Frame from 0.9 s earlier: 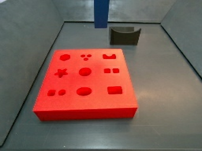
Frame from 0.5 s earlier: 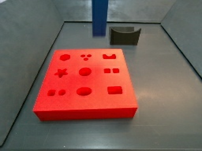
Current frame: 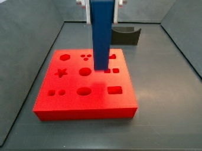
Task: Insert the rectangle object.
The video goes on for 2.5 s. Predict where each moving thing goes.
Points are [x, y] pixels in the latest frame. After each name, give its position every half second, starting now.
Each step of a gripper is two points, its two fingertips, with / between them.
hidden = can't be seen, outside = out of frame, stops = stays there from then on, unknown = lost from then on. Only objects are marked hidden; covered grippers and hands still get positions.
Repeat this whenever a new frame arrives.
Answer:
blue rectangular peg: [102, 35] [111, 45] [120, 55] [122, 61] [117, 67] [116, 77]
gripper: [112, 20]/[90, 21] [123, 39]/[101, 40] [137, 46]/[115, 47] [133, 50]/[113, 51] [129, 54]/[109, 55] [126, 67]/[107, 69]

